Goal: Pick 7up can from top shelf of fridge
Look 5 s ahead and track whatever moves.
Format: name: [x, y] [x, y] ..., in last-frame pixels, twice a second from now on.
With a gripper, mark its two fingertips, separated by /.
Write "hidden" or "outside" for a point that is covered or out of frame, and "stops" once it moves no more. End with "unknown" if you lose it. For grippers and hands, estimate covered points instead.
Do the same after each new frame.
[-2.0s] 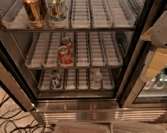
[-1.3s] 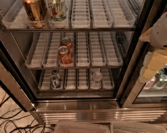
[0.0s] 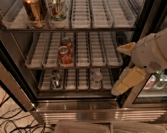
robot gripper with yellow fingers: [113, 94]/[117, 49] [99, 92]/[106, 47] [91, 89]/[103, 45] [84, 87]/[101, 43] [77, 84]/[101, 44] [66, 74]/[96, 38] [57, 66]/[92, 32] [54, 61]/[92, 32] [54, 59]/[91, 29] [52, 57]/[89, 26] [49, 55]/[86, 26]

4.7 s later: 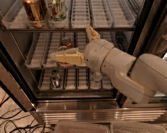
robot gripper with yellow fingers: [51, 56]/[87, 26] [48, 54]/[85, 26] [46, 51]/[85, 24] [45, 48]/[84, 22] [43, 47]/[82, 23] [43, 44]/[82, 21] [41, 41]/[81, 18] [41, 39]/[78, 15] [49, 30]/[68, 19] [50, 29]/[66, 20] [48, 31]/[69, 18]

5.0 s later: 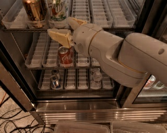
robot gripper with yellow fingers: [48, 31]/[69, 18] [49, 30]/[67, 19] [48, 29]/[67, 18] [46, 29]/[68, 16] [44, 28]/[69, 15] [46, 24]/[71, 11] [46, 23]/[70, 11] [47, 22]/[69, 11] [48, 19]/[70, 8] [49, 17]/[70, 7] [46, 15]/[69, 5]

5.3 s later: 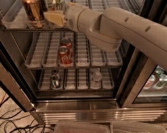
white and green 7up can: [57, 11] [58, 10] [57, 10] [57, 9] [57, 8] [56, 6] [54, 5] [53, 8] [52, 11] [52, 16] [56, 25]
robot gripper with yellow fingers: [44, 13]/[68, 3] [45, 11]/[66, 1] [47, 10]/[65, 1] [46, 9]/[65, 1] [45, 9]/[65, 1] [43, 6]/[63, 0] [41, 5]/[61, 0] [40, 11]/[60, 2] [39, 16]/[59, 4] [39, 23]/[59, 9] [44, 33]/[62, 18]

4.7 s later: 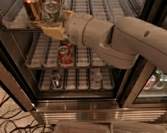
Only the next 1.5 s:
white and green 7up can: [53, 18] [57, 28] [60, 38] [61, 44]
white and green 7up can: [60, 3] [60, 4] [59, 7] [58, 9]
robot gripper with yellow fingers: [40, 25]/[60, 12] [46, 37]/[63, 21] [49, 48]/[65, 30] [52, 54]/[66, 35]

